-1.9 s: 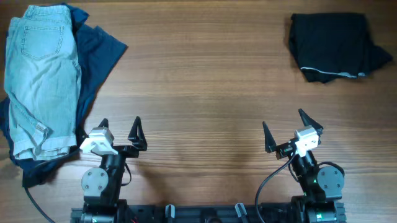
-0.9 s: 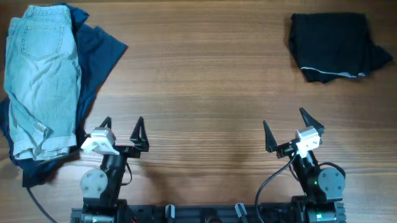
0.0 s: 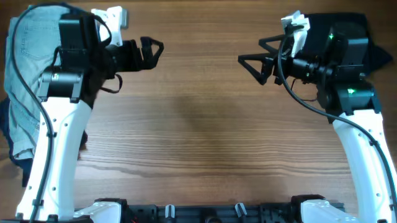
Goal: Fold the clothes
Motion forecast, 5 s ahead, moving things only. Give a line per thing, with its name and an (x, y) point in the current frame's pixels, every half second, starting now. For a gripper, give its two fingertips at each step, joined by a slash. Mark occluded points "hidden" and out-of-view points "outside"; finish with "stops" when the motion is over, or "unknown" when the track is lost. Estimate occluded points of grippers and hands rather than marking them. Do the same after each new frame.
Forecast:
light blue denim shorts: (43, 82) (43, 82) (43, 82) (44, 81) (135, 67) (174, 85) (182, 95) (182, 95) (190, 89) (202, 79) (201, 74)
robot's left gripper: (134, 47)/(163, 46) (17, 31)/(43, 7) (2, 63)/(25, 46) (14, 57)/(14, 57) (107, 5)/(107, 5) (171, 40)/(190, 44) (142, 46)/(159, 41) (159, 51)/(173, 45) (164, 12)/(164, 12) outside (189, 10)/(190, 10)
robot's right gripper: (240, 58)/(259, 42) (235, 47)/(266, 40) (233, 56)/(263, 49) (230, 52)/(260, 47) (233, 38)/(265, 33) (244, 41)/(276, 38) (227, 45)/(255, 42) (230, 47)/(260, 44) (230, 43)/(259, 40) (221, 36)/(248, 28) (236, 29)/(244, 14)

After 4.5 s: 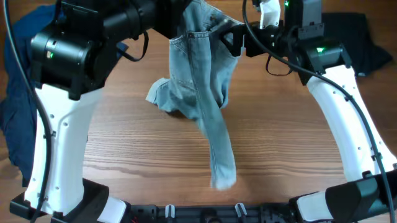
light blue denim shorts: (202, 79) (201, 74) (201, 69) (200, 63) (222, 63) (231, 66) (224, 73) (216, 80) (218, 84) (221, 88) (222, 89)
robot's left gripper: outside (189, 10)/(190, 10) (187, 18)/(188, 19) (174, 17)/(175, 17) (186, 16)/(187, 16) (153, 44)/(154, 44) (145, 51)/(146, 51) (153, 10)/(153, 10) (99, 23)/(128, 16) (182, 82)/(182, 82) (171, 82)/(171, 82)
robot's right gripper: (221, 36)/(248, 28) (236, 29)/(244, 14) (215, 30)/(215, 29) (248, 2)/(248, 2) (278, 17)/(279, 17) (349, 65)/(350, 65) (319, 61)/(320, 61) (270, 23)/(270, 23) (281, 34)/(309, 39) (293, 34)/(293, 34) (292, 36)/(294, 36)

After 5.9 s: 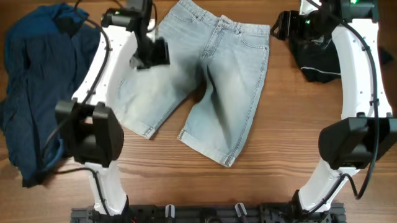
light blue denim shorts: (197, 81) (196, 81) (195, 81) (200, 87) (210, 94) (214, 96) (214, 96) (214, 96) (215, 95) (222, 83) (229, 72)
robot's left gripper: (151, 67)/(168, 64) (185, 136)/(199, 139) (193, 155)/(193, 155) (195, 152)/(195, 152) (164, 125)/(164, 125) (162, 91)/(169, 90) (141, 82)/(146, 80) (140, 84)/(144, 82) (139, 84)/(145, 82) (140, 79)/(145, 77) (143, 79)/(150, 77)
robot's right gripper: (271, 32)/(293, 35) (271, 27)/(294, 29) (258, 33)/(273, 37) (266, 48)/(266, 48) (299, 78)/(301, 79) (254, 18)/(271, 17) (233, 24)/(248, 22) (244, 17)/(260, 18) (245, 22)/(247, 22) (276, 20)/(276, 20) (278, 7)/(302, 20)

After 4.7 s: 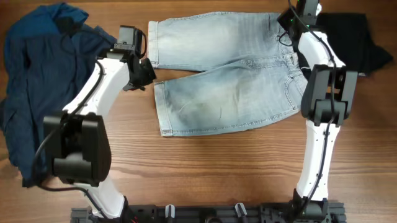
light blue denim shorts: (229, 72) (229, 72) (229, 72) (229, 72) (229, 72) (226, 71) (219, 69) (217, 74) (223, 90) (223, 76) (221, 71)
robot's left gripper: (141, 80)/(147, 78) (143, 79)/(157, 74) (149, 121)/(169, 114) (167, 129)/(176, 125) (168, 134)/(175, 119) (173, 127)/(173, 127) (154, 116)/(154, 116) (148, 124)/(148, 124) (138, 124)/(138, 124) (149, 65)/(149, 65) (154, 47)/(154, 46)
robot's right gripper: (283, 14)/(289, 20) (295, 14)/(326, 30) (290, 90)/(320, 106) (287, 109)/(311, 125) (295, 87)/(308, 114) (290, 91)/(303, 115) (283, 107)/(293, 126) (286, 118)/(286, 119) (300, 122)/(301, 123) (292, 90)/(293, 91) (289, 70)/(290, 71)

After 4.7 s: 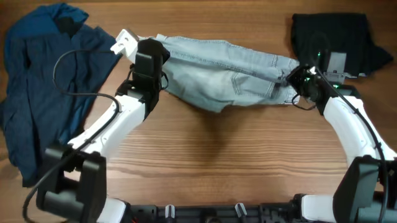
light blue denim shorts: (222, 72) (221, 70) (219, 69) (219, 68) (219, 68) (221, 70) (218, 71) (212, 73) (201, 74) (174, 74) (174, 73)
robot's left gripper: (150, 42)/(150, 41) (153, 44)/(153, 43) (159, 63)/(185, 54) (145, 73)/(168, 64) (131, 61)/(153, 55) (147, 69)/(154, 67) (144, 71)/(144, 71) (139, 73)/(139, 73) stops
robot's right gripper: (293, 75)/(293, 76) (288, 64)/(288, 65) (265, 60)/(287, 66) (259, 62)/(282, 67) (267, 73)/(284, 78) (269, 71)/(286, 77) (277, 71)/(292, 77) (280, 78)/(285, 80) (263, 67)/(264, 68) (177, 70)/(178, 70) (154, 58)/(174, 65)

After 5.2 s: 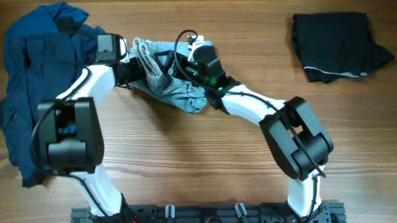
light blue denim shorts: (174, 73) (176, 73) (176, 73) (200, 87) (235, 109) (240, 112) (239, 112) (239, 112) (245, 108) (247, 103) (238, 92)
robot's left gripper: (129, 73)/(142, 69) (126, 50)/(152, 43) (139, 66)/(146, 64) (127, 71)/(144, 66) (189, 98)/(198, 97) (120, 70)/(138, 50) (92, 80)/(106, 57) (87, 82)/(103, 60) (84, 84)/(101, 62) stops
robot's right gripper: (156, 56)/(175, 63) (214, 64)/(232, 74) (198, 72)/(218, 78) (199, 74)/(220, 80) (232, 56)/(256, 63) (221, 74)/(248, 78) (194, 87)/(223, 81) (187, 98)/(215, 95) (213, 106)/(219, 105) (221, 71)/(223, 71) (193, 76)/(209, 75)

